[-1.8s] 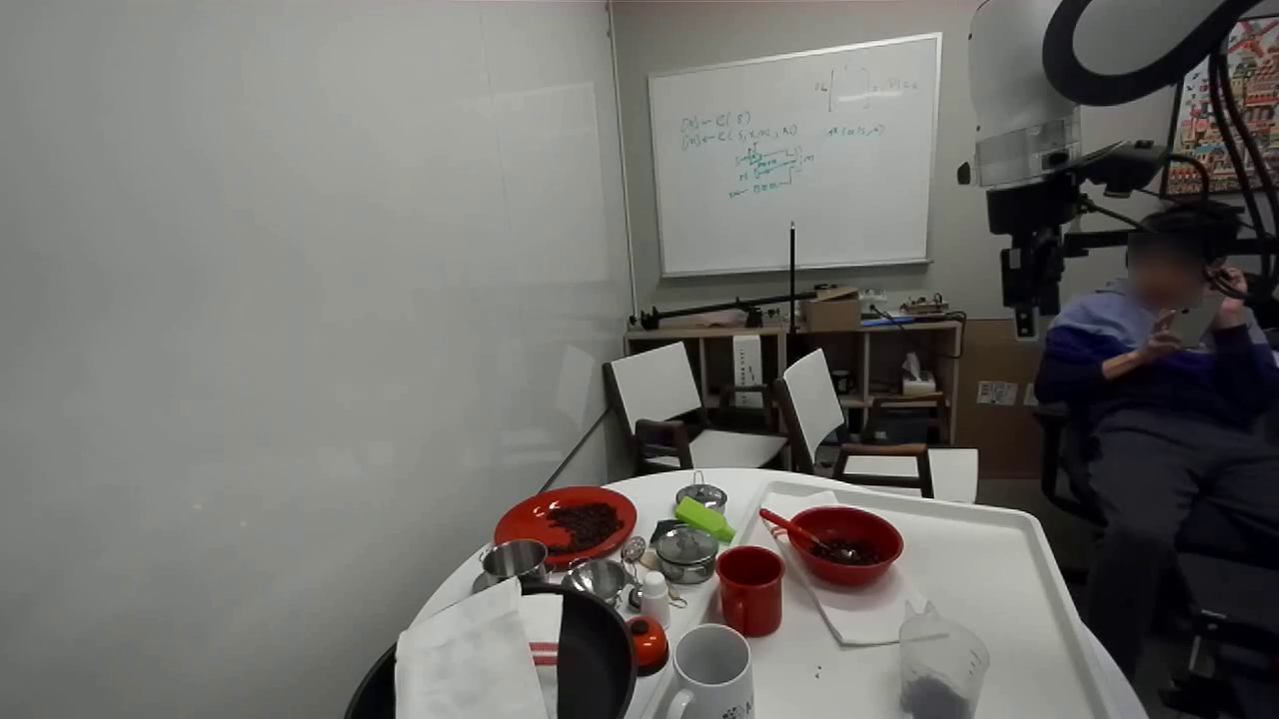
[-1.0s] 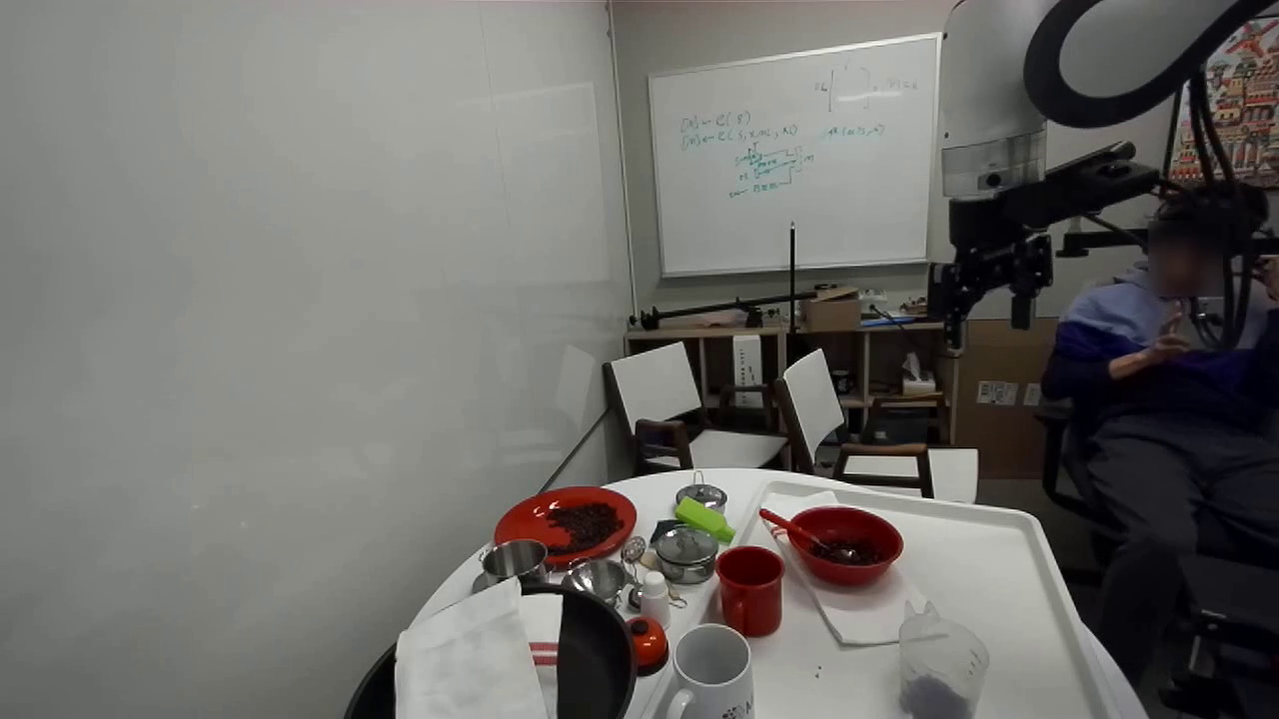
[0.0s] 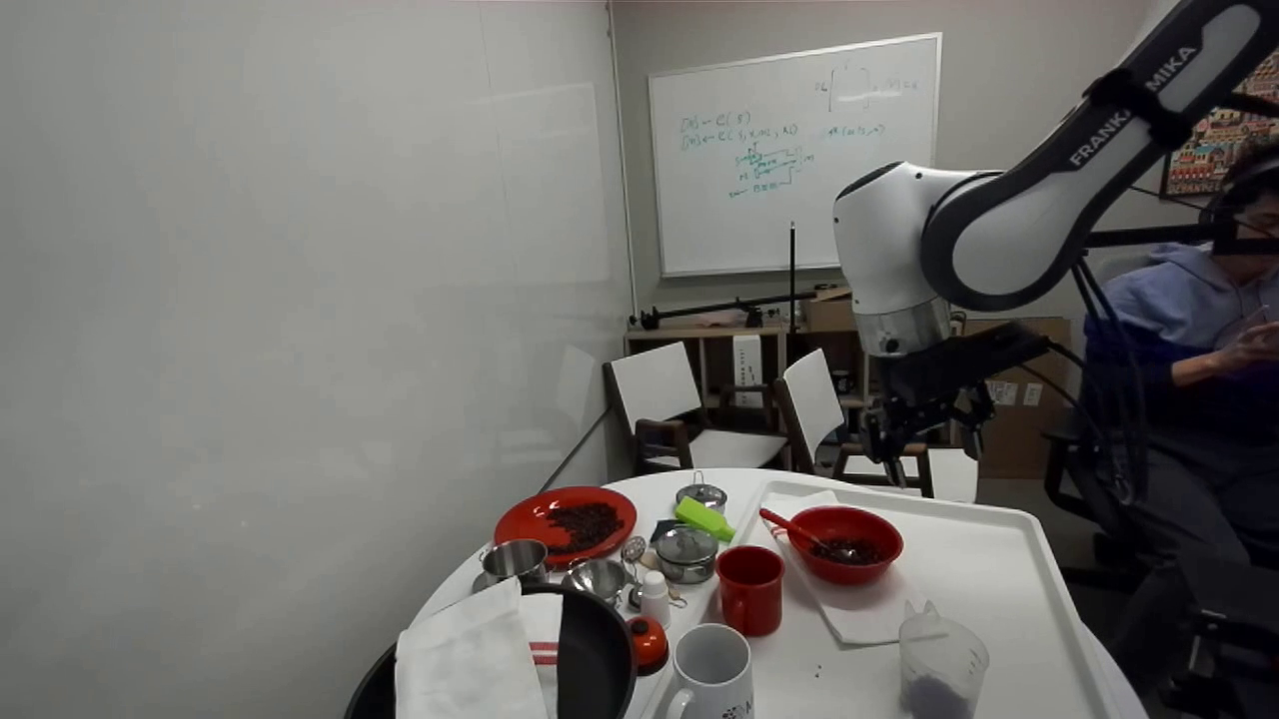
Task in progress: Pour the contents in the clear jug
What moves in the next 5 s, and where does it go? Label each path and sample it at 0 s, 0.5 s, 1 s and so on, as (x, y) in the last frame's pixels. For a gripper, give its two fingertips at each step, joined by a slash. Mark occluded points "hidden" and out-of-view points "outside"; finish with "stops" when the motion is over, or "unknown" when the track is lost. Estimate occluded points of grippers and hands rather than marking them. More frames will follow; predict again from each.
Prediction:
gripper: (969, 457)/(902, 483) (960, 497)/(894, 527) (968, 503)/(898, 531) (980, 541)/(901, 565) (991, 566)/(915, 594) (974, 571)/(904, 601) (952, 571)/(881, 592) (939, 584)/(869, 605) (943, 591)/(875, 617) (956, 604)/(903, 626) (945, 619)/(923, 628)

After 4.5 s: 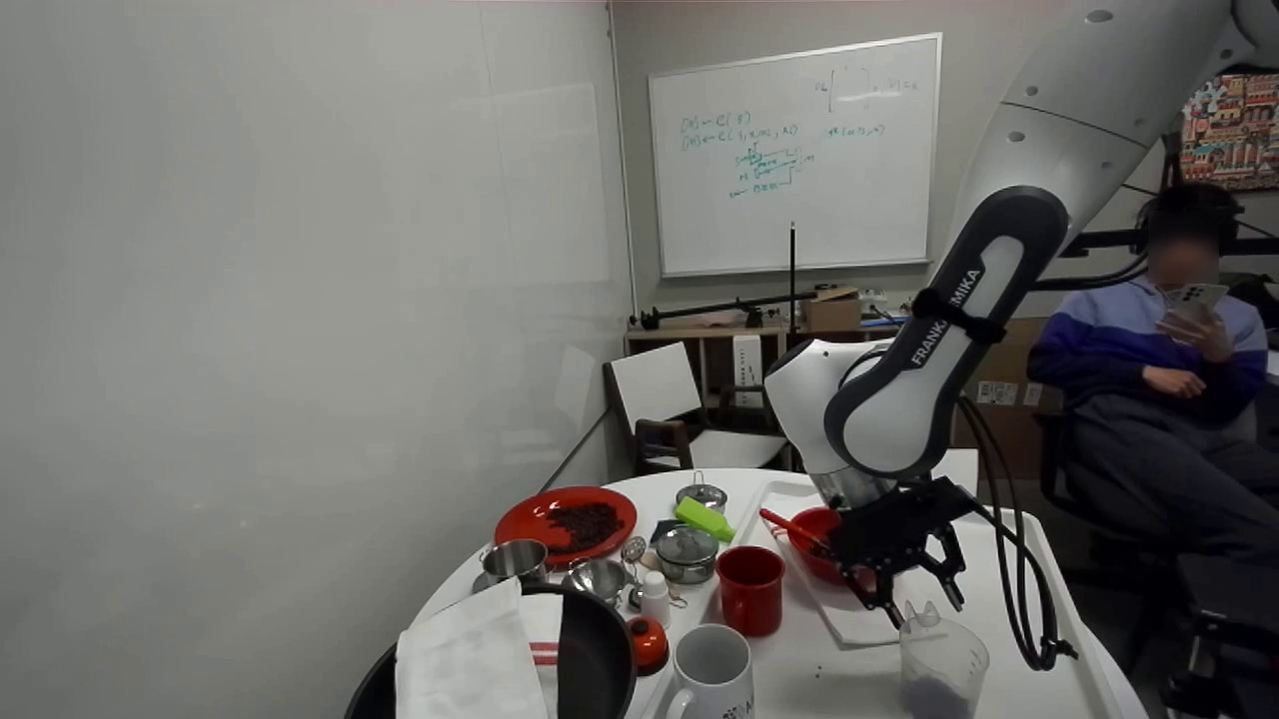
clear plastic jug: (941, 669) (932, 667) (924, 649) (903, 588) (881, 527) (888, 500) (894, 477) (894, 462) (885, 451) (878, 441) (870, 433)
gripper: (955, 606)/(905, 626) (945, 620)/(923, 629) (942, 599)/(920, 607) (936, 531)/(915, 540) (903, 485)/(883, 492) (900, 464)/(881, 470) (929, 437)/(911, 440) (926, 421)/(909, 423) (910, 414)/(893, 415) (898, 405)/(883, 404) (890, 398)/(875, 396)

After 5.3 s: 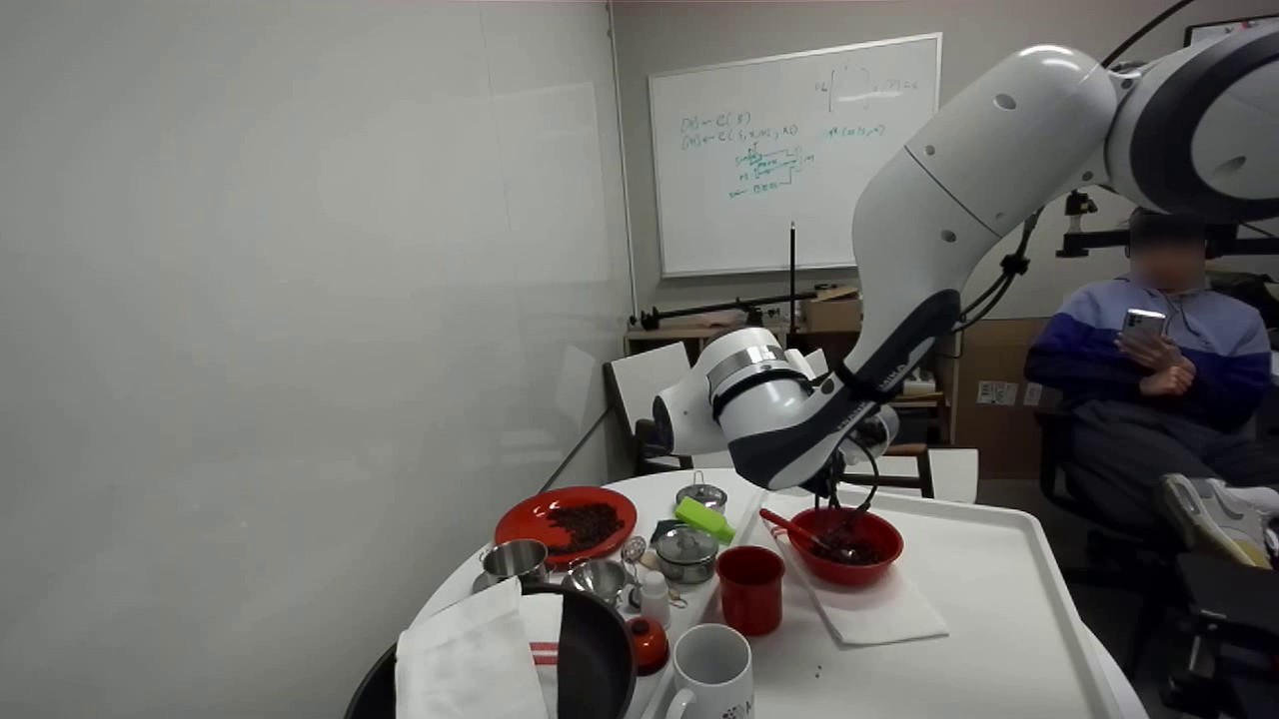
clear plastic jug: (865, 429) (865, 424) (858, 422) hidden hidden hidden (847, 441) (851, 458) (844, 470) (838, 482) (847, 498)
gripper: (887, 394)/(873, 392) (887, 385)/(873, 382) (882, 376)/(867, 373) (878, 370)/(863, 366) (874, 363)/(859, 360) (872, 360)/(857, 357) (867, 377)/(852, 376) (865, 417)/(850, 418) (860, 435)/(845, 440) (847, 429)/(831, 437) (848, 442)/(833, 455)

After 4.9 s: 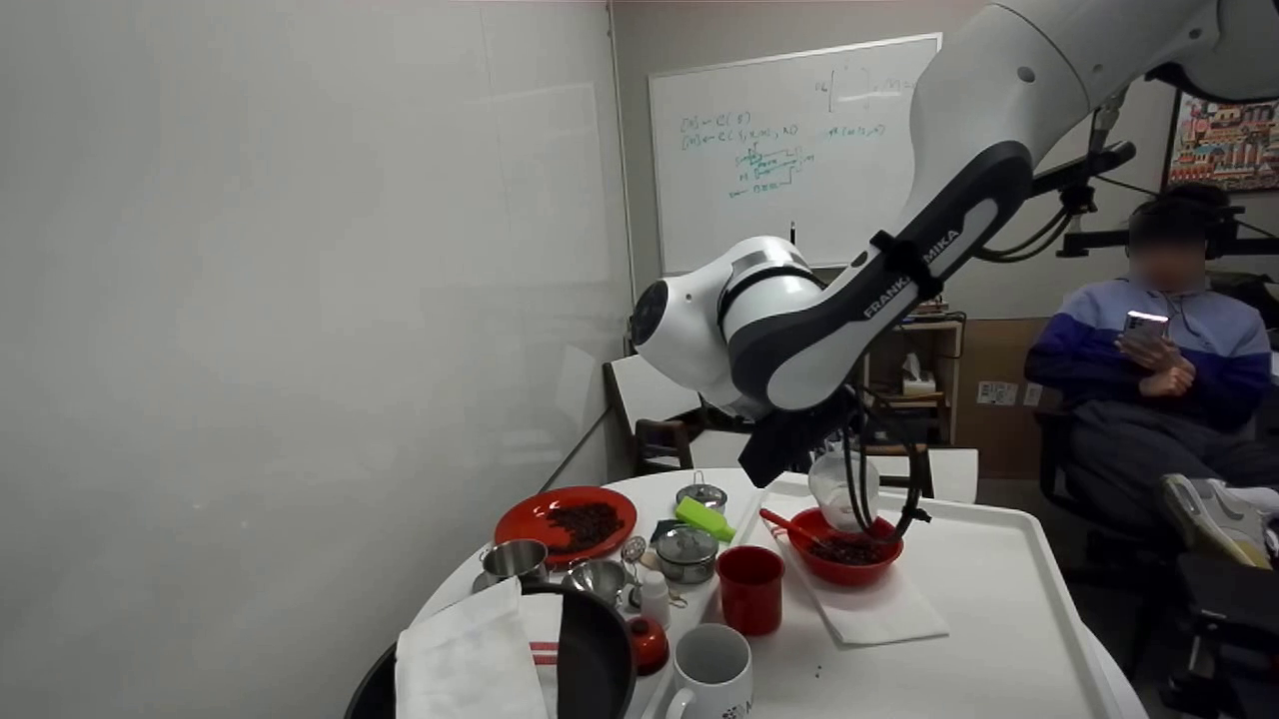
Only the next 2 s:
clear plastic jug: (843, 489) (873, 553) (889, 594) (903, 633) (915, 667)
gripper: (848, 437)/(832, 449) (863, 497)/(849, 512) (897, 551)/(884, 569) (904, 586)/(890, 603) (903, 602)/(882, 626)

